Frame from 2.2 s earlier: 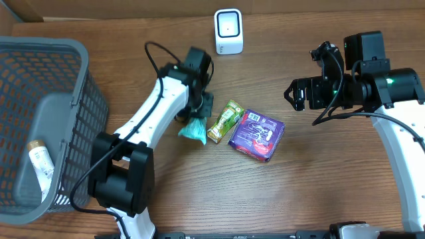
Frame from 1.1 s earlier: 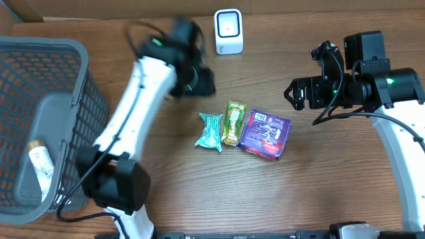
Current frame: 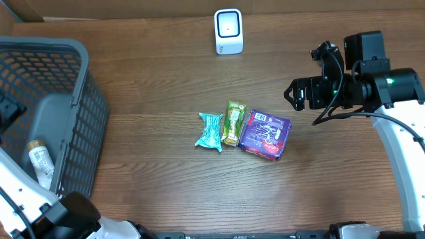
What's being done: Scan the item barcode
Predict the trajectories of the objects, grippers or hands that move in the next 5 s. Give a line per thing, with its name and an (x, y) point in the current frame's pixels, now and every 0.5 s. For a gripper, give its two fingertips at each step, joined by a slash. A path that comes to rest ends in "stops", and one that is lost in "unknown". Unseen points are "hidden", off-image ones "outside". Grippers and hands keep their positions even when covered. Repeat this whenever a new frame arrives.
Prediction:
white tube with gold cap: (44, 171) (44, 171) (44, 171) hidden hidden hidden (47, 105) (141, 60) (187, 102) (195, 119) (195, 119)
robot's left gripper: outside/(20, 112) (26, 154)/(45, 133) (32, 164)/(57, 148) (40, 183)/(63, 168) (49, 176)/(50, 175) (53, 176)/(53, 176) (21, 80)/(22, 80) (151, 64)/(151, 64) (188, 103)/(189, 103) (179, 114)/(207, 112) (168, 86)/(199, 82)

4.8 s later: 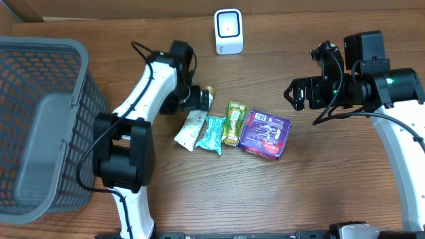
purple package: (265, 135) (265, 135) (265, 135) (265, 135) (268, 129) (273, 117) (273, 117) (273, 117) (272, 118) (272, 112) (284, 74)
robot's left gripper: (175, 111)/(205, 108) (154, 54)/(191, 51) (123, 71)/(166, 68) stops
robot's right gripper: (285, 95)/(317, 91) (284, 97)/(315, 99) (280, 121)/(304, 130) (276, 147)/(296, 154) (282, 141)/(305, 148) (291, 112)/(318, 120) (288, 95)/(315, 98) (277, 116)/(296, 117) (278, 122)/(288, 123) (279, 122)/(282, 123) (296, 77)/(298, 77)

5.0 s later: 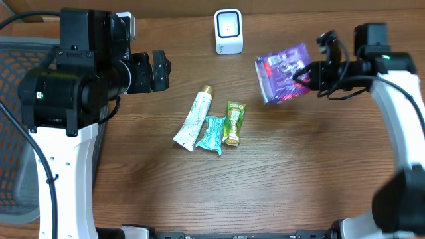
purple package: (284, 74) (279, 50) hidden hidden (244, 3) (242, 6) (241, 6) (242, 3) (234, 10) (224, 56) (283, 72)
robot's right gripper: (296, 77)/(298, 77) (291, 54)/(294, 54) outside (279, 2)/(280, 1) (253, 6)/(253, 5) (245, 15)/(245, 14) (248, 8)/(248, 7) (249, 8)/(249, 7) (241, 15)/(241, 14) (240, 50)/(241, 48) (289, 79)/(291, 79)

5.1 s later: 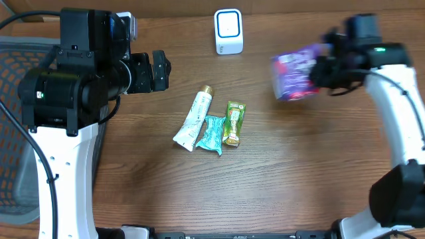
green snack packet: (234, 123) (234, 123) (234, 123) (234, 123) (234, 123) (234, 123) (234, 123) (234, 123) (237, 124) (255, 117) (273, 106)
purple package: (298, 73) (349, 105) (356, 105) (362, 104) stops
robot's right gripper: (312, 78)/(313, 78) (361, 110)/(362, 111) (364, 105)/(380, 131) (349, 76)/(370, 100) (270, 90)/(295, 97) (234, 118)/(257, 120) (231, 136)/(249, 137) (233, 133)/(249, 134) (233, 137)/(239, 137) (272, 133)/(272, 133) (275, 120)/(275, 120)

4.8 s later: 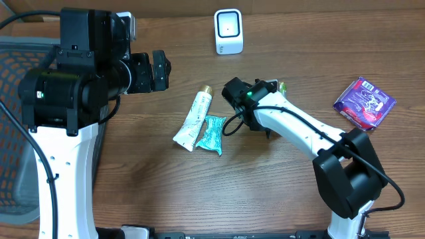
green snack packet: (278, 104) (267, 108) (255, 116) (241, 125) (241, 125) (241, 125) (241, 125) (241, 125) (241, 125) (241, 125) (244, 127)
robot's right gripper: (279, 118)/(279, 118) (274, 121)/(274, 121) (247, 135)/(257, 127) (232, 137)/(251, 126) (258, 104)/(287, 109) (251, 129)/(266, 139) (239, 133)/(254, 145) (235, 131)/(251, 147) (239, 132)/(252, 145) (242, 128)/(248, 134) (245, 132)/(246, 133)

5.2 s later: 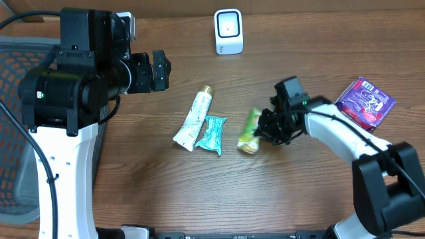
green snack packet: (251, 131) (277, 126) (266, 127) (264, 129) (262, 131) (262, 131) (263, 130) (270, 125) (274, 123) hidden (256, 129)
robot's right gripper: (258, 135)/(259, 136) (278, 131)/(278, 131) (257, 136)/(267, 132) (233, 126)/(264, 118) (260, 117)/(291, 114) (252, 139)/(278, 135) (259, 142)/(272, 141) (272, 138)/(274, 138) (262, 132)/(269, 130) (256, 135)/(267, 131) (243, 143)/(259, 136)

